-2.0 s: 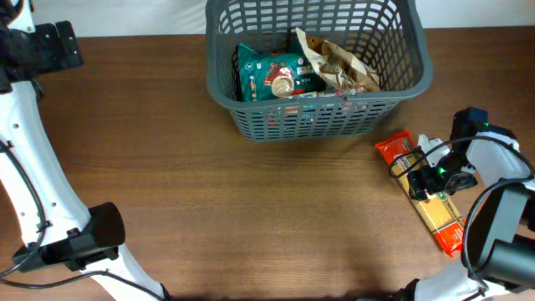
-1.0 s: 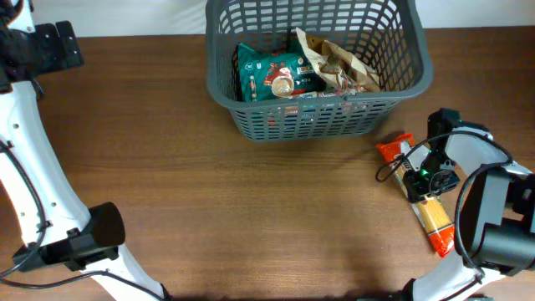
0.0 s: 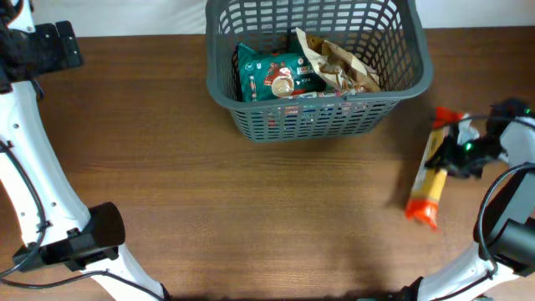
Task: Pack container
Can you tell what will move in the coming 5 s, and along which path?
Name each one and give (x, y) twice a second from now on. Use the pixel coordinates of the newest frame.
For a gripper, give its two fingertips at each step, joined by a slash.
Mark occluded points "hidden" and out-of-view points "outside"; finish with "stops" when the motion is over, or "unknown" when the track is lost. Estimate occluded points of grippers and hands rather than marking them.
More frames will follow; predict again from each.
orange spaghetti packet: (436, 166) (468, 85) (442, 33) (340, 35) (307, 67) stops
robot's right gripper: (427, 160)/(435, 164) (476, 61)/(485, 65) (424, 1)/outside (325, 24)/(332, 12) (307, 53)/(311, 34) (305, 32)/(318, 9) outside (485, 32)/outside (481, 36)/outside (483, 36)/outside (446, 106)/(506, 101)

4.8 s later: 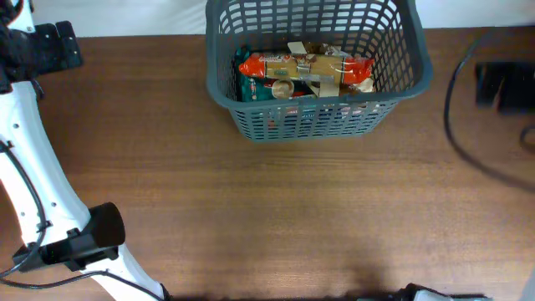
robot's left gripper: (11, 60)/(70, 48) (11, 60)/(70, 48) (11, 60)/(70, 48) (11, 60)/(70, 48) (11, 60)/(70, 48) (7, 76)/(69, 63) (78, 116)/(139, 112) (114, 158)/(167, 155) (125, 180)/(173, 175) (132, 187)/(178, 182) (134, 189)/(179, 185)
robot's right gripper: (474, 72)/outside (395, 169)/(445, 158) (380, 204)/(425, 194) (375, 209)/(417, 200) stops

